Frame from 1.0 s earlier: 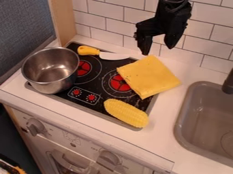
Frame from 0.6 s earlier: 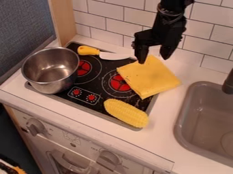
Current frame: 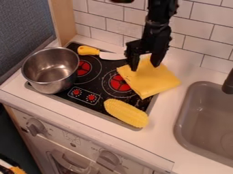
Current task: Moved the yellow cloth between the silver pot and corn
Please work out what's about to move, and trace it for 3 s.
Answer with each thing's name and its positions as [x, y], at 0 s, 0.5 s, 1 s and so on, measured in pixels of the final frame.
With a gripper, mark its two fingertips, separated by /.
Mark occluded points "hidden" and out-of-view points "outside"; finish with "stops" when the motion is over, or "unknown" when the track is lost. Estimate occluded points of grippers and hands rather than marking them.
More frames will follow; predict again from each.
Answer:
yellow cloth: [148, 77] [147, 77] [143, 80] [123, 85] [107, 88] stops
yellow corn cob: [126, 113] [126, 113] [126, 113] [125, 113] [121, 114] stops
black robot gripper: [134, 71]/[155, 67] [131, 79]/[152, 74] [126, 84]/[147, 77] [106, 90]/[126, 82] [90, 93]/[110, 83] [89, 91]/[110, 81] [94, 77]/[116, 67]

